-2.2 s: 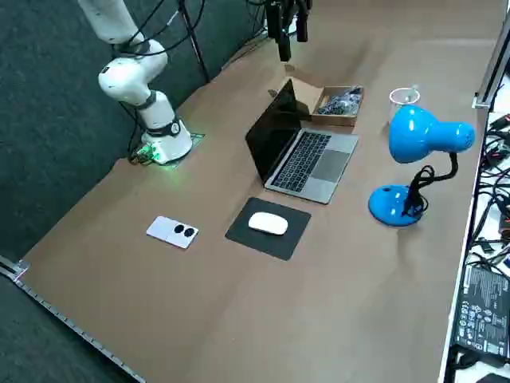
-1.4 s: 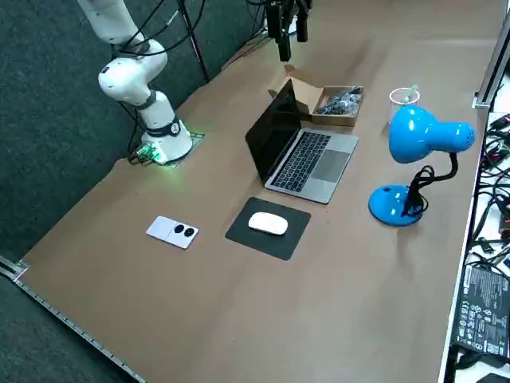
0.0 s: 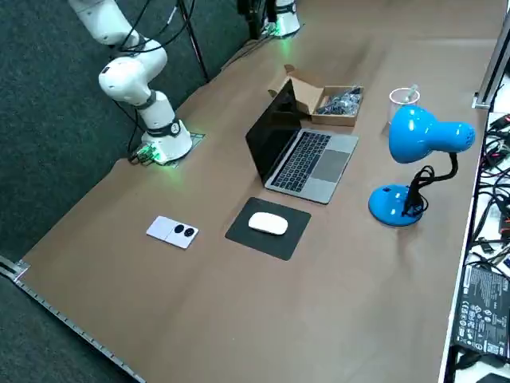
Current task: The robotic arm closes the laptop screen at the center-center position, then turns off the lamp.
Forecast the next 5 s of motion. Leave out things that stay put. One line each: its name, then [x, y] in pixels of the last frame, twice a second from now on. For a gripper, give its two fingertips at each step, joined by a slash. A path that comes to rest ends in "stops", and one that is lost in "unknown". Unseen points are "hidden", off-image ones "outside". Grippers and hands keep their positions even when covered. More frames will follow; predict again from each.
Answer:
silver laptop: [300, 149] [300, 149] [300, 149] [300, 149] [300, 149] [300, 149] [301, 150] [303, 151] [305, 153] [307, 155] [309, 159]
black robot gripper: [255, 37]/[273, 21] [239, 46]/[256, 31] [222, 54]/[240, 41] [230, 63]/[240, 55] [238, 74]/[241, 71] [244, 92]/[247, 88] [254, 103]/[257, 99] [267, 107]/[270, 104] [280, 111]/[283, 108] [294, 120]/[297, 117] [310, 133]/[313, 130]

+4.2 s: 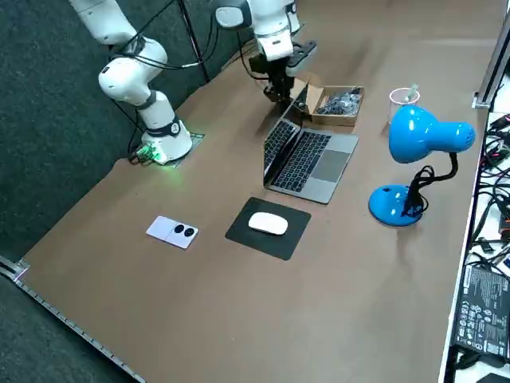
silver laptop: [306, 153] [308, 157] [310, 161] [312, 165] stops
black robot gripper: [286, 113]/[289, 110] [302, 126]/[305, 123] [317, 139]/[321, 136] [333, 152]/[336, 149] [341, 142]/[344, 139] [349, 132]/[351, 129] [355, 128]/[358, 125] [362, 128]/[366, 125] [370, 129]/[375, 126] [374, 140]/[379, 137] [376, 156]/[382, 153]

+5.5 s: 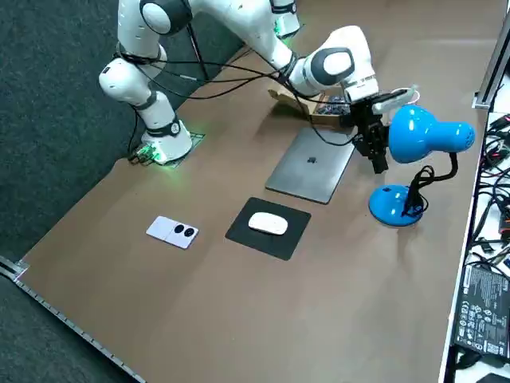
black robot gripper: [379, 172]/[384, 168] [380, 176]/[386, 172] [383, 179]/[389, 175] [386, 181]/[392, 177] [388, 184]/[393, 180] [388, 187]/[393, 183] [387, 189]/[392, 186] [388, 189]/[393, 186] [389, 188]/[394, 185] [392, 188]/[396, 184] [394, 188]/[399, 184]

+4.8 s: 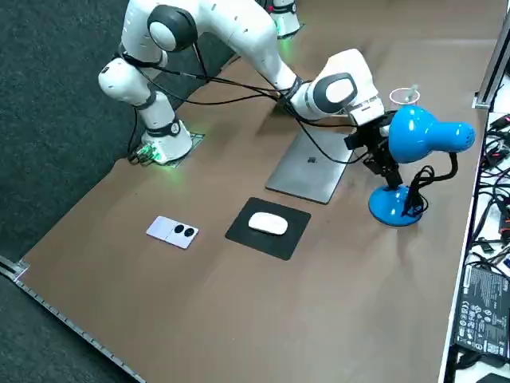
black robot gripper: [394, 188]/[398, 184] [394, 189]/[399, 185] [399, 185]/[405, 181] [402, 166]/[407, 162] [392, 143]/[399, 138] [371, 131]/[382, 123] [350, 119]/[365, 109] [329, 103]/[347, 91] [309, 80]/[326, 66] [288, 58]/[305, 42] [275, 44]/[292, 27]

